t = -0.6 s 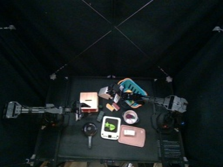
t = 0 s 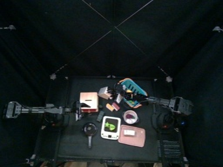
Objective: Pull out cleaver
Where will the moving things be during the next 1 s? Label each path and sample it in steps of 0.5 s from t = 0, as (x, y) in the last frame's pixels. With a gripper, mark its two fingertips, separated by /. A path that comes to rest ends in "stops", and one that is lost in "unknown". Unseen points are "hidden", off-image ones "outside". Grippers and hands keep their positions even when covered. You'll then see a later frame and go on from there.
black-handled toy cleaver: (107, 92) (111, 92) (115, 93)
right gripper: (109, 92)/(109, 91) (111, 93)/(112, 92) (116, 94)/(116, 93)

